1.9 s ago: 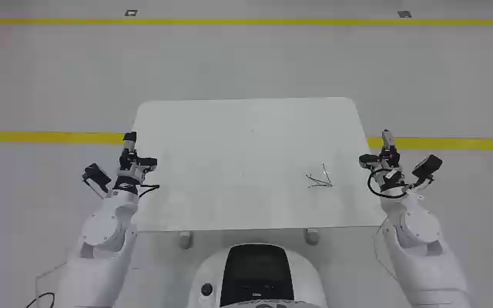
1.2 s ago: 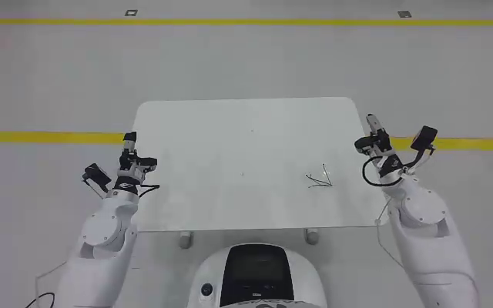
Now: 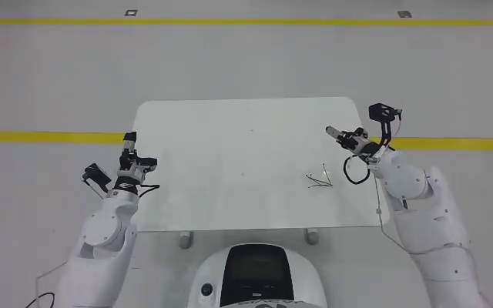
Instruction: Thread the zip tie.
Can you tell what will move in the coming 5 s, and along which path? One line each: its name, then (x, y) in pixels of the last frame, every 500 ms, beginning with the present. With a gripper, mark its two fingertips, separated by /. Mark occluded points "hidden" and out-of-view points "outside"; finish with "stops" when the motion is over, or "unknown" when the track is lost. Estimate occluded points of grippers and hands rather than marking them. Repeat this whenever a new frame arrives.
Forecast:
robot's right gripper: (325, 128)/(354, 134) (323, 132)/(356, 129) (310, 154)/(341, 137) (311, 154)/(341, 137) (308, 178)/(337, 156) (308, 179)/(336, 156) (312, 193)/(336, 163) (311, 191)/(334, 161) (310, 193)/(333, 164) (308, 195)/(331, 166) (305, 199)/(326, 171)

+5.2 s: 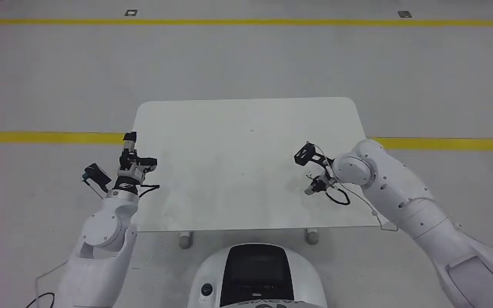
robot's right gripper: (304, 195)/(328, 168) (309, 187)/(325, 171) (313, 181)/(321, 174) (311, 182)/(316, 177) (311, 183)/(315, 179) (312, 181)/(313, 181) (310, 182)/(315, 178) (312, 181)/(314, 180) (312, 176)/(313, 176) (311, 174)/(311, 173) (312, 172)/(312, 172)

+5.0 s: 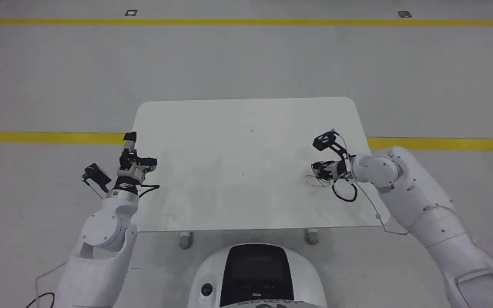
black zip tie: (318, 176) (310, 179) (307, 186) (307, 188) (306, 181) (304, 172) (302, 163) stops
robot's left gripper: (149, 160)/(131, 133) (149, 160)/(131, 133) (149, 160)/(131, 133) (149, 160)/(131, 133) (149, 160)/(131, 133) (149, 160)/(131, 133) (149, 160)/(131, 133) (149, 160)/(131, 133) (159, 160)/(146, 133) (203, 175)/(207, 153) (239, 184)/(249, 165)
robot's right gripper: (312, 172)/(312, 172) (306, 175)/(306, 174) (302, 180)/(302, 180) (301, 182)/(301, 182) (302, 174)/(302, 174) (305, 174)/(305, 174) (305, 154)/(305, 154) (301, 152)/(301, 152) (301, 151)/(301, 151) (307, 150)/(307, 151) (306, 151)/(306, 151)

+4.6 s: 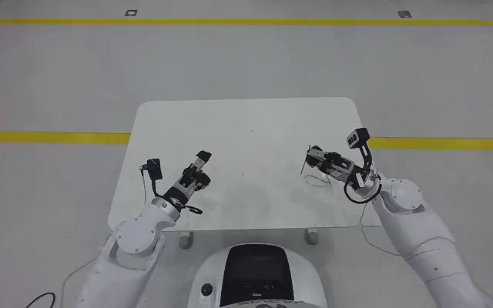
black zip tie: (305, 160) (302, 162) (300, 164) (297, 165) (294, 166) stops
robot's left gripper: (203, 175)/(207, 153) (250, 189)/(263, 171) (256, 191)/(271, 174) (276, 196)/(295, 184) (277, 190)/(293, 178) (275, 189)/(291, 174) (275, 188)/(290, 171) (280, 187)/(292, 168) (281, 184)/(292, 166) (284, 181)/(293, 163) (284, 182)/(293, 164)
robot's right gripper: (307, 150)/(307, 151) (305, 152)/(305, 152) (303, 153)/(303, 153) (297, 155)/(297, 155) (296, 156)/(296, 157) (296, 158)/(295, 159) (295, 160)/(295, 160) (295, 158)/(295, 158) stops

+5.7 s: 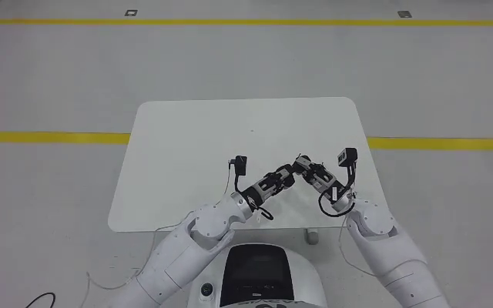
black zip tie: (292, 167) (291, 168) (289, 170) (287, 174) (287, 187) (286, 196) (286, 198) (283, 196) (283, 195) stops
robot's left gripper: (290, 172)/(292, 168) (291, 171)/(291, 170) (289, 170)/(289, 170) (289, 175)/(289, 175) (284, 194)/(284, 194) (286, 207)/(286, 207) (283, 208)/(283, 207) (281, 200)/(281, 200) stops
robot's right gripper: (295, 157)/(295, 157) (294, 158)/(294, 158) (303, 152)/(295, 164) (313, 150)/(300, 169) (318, 161)/(299, 183) (319, 165)/(298, 191) (309, 173)/(291, 199) (311, 178)/(289, 203) (313, 176)/(289, 202) (304, 179)/(290, 195) (303, 180)/(293, 190)

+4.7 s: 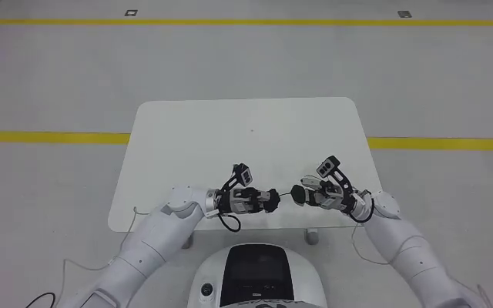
robot's left gripper: (279, 198)/(279, 198) (278, 198)/(278, 198) (279, 198)/(278, 198) (280, 203)/(277, 192) (276, 212)/(269, 182) (284, 216)/(280, 185) (288, 213)/(287, 182) (290, 211)/(290, 181) (290, 206)/(290, 181) (293, 210)/(292, 185) (294, 209)/(292, 186)
robot's right gripper: (303, 179)/(291, 193) (302, 181)/(295, 189) (299, 185)/(298, 186) (300, 185)/(299, 186) (301, 181)/(301, 182) (303, 182)/(303, 182) (299, 185)/(298, 185) (299, 184)/(299, 184) (297, 185)/(296, 186) stops

